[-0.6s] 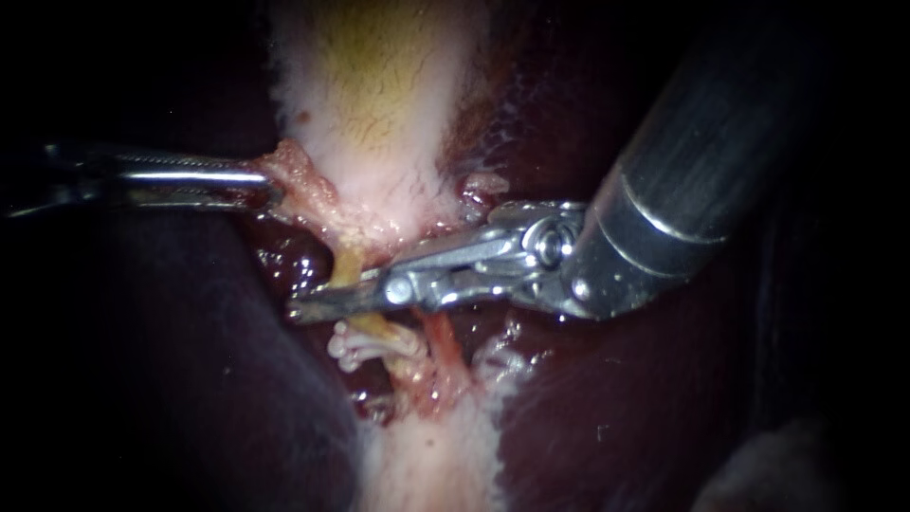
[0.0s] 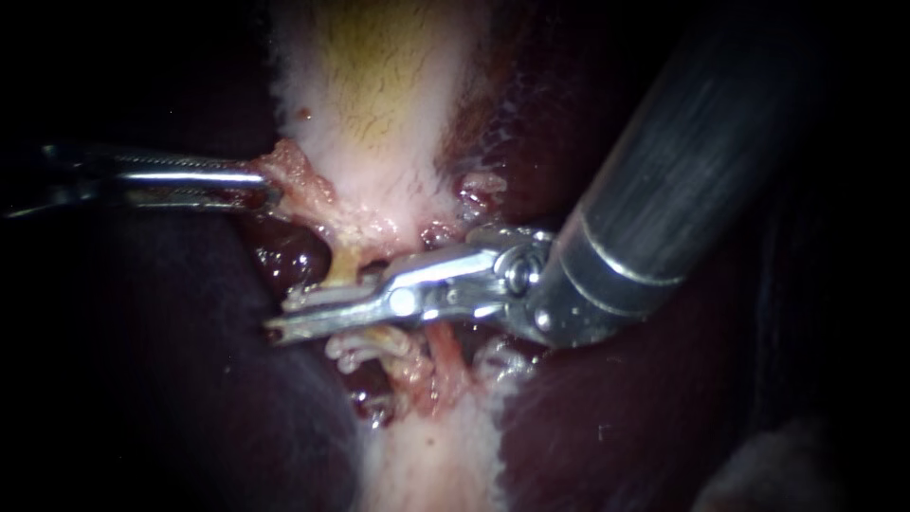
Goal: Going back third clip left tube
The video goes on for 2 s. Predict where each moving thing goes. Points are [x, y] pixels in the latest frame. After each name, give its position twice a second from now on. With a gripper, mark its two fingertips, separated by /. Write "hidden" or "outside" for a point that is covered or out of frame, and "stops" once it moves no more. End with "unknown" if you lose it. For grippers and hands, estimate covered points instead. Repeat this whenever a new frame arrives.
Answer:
white surgical clip: [328, 296] [342, 283] [356, 271] stops
right gripper: [284, 304]/[267, 331] [331, 284]/[317, 328] [378, 264]/[367, 324] [462, 246]/[458, 319] [528, 236]/[529, 316]

